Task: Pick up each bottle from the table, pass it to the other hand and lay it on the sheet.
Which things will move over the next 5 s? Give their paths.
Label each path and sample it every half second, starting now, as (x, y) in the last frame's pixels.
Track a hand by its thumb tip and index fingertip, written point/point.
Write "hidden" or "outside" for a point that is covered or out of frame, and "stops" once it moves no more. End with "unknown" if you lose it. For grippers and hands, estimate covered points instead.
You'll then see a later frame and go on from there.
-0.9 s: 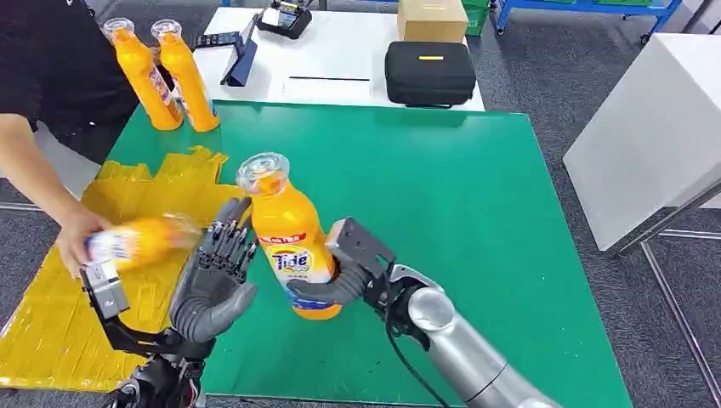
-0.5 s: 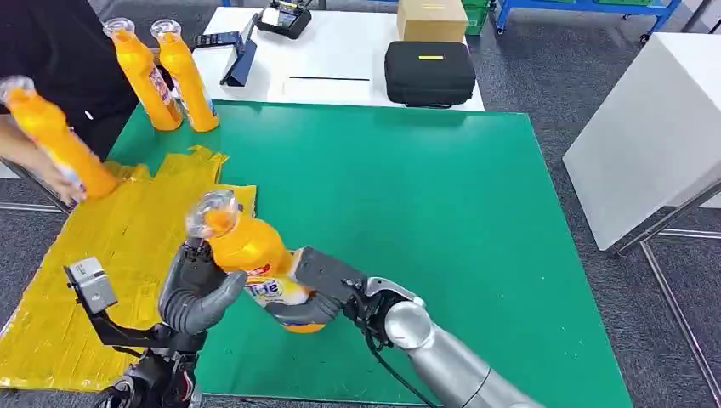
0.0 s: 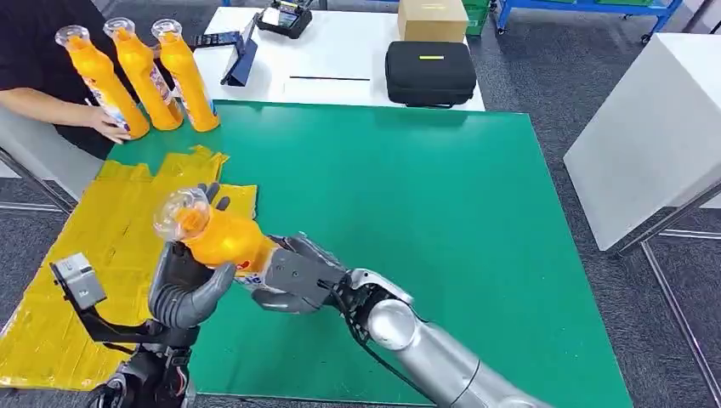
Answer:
orange Tide bottle: (239, 250) (240, 241) (242, 234) (239, 231) (233, 234) (226, 240) (206, 245) (130, 233) (132, 219) (182, 211) (212, 212)
left robot hand: (231, 267)/(214, 185) (242, 266)/(221, 180) (256, 263)/(229, 175) (253, 252)/(229, 180) (248, 249)/(224, 185) (240, 252)/(213, 192) (225, 255)/(184, 207) (176, 238)/(136, 194) (188, 230)/(170, 181) (213, 254)/(196, 195) (224, 257)/(211, 198)
right robot hand: (254, 295)/(268, 238) (251, 287)/(268, 229) (256, 283)/(270, 223) (253, 279)/(269, 220) (255, 272)/(270, 211) (260, 263)/(272, 198) (277, 256)/(286, 194) (329, 251)/(317, 209) (339, 251)/(319, 208) (352, 263)/(329, 215) (389, 266)/(369, 215)
human hand on the left: (115, 110)/(131, 130) (122, 127)/(122, 144) (122, 130)/(119, 147) (122, 130)/(119, 147) (122, 131)/(119, 148) (122, 132)/(119, 149) (122, 133)/(119, 150) (122, 133)/(119, 150) (118, 134)/(117, 151) (102, 141)/(102, 154) (98, 126)/(89, 131)

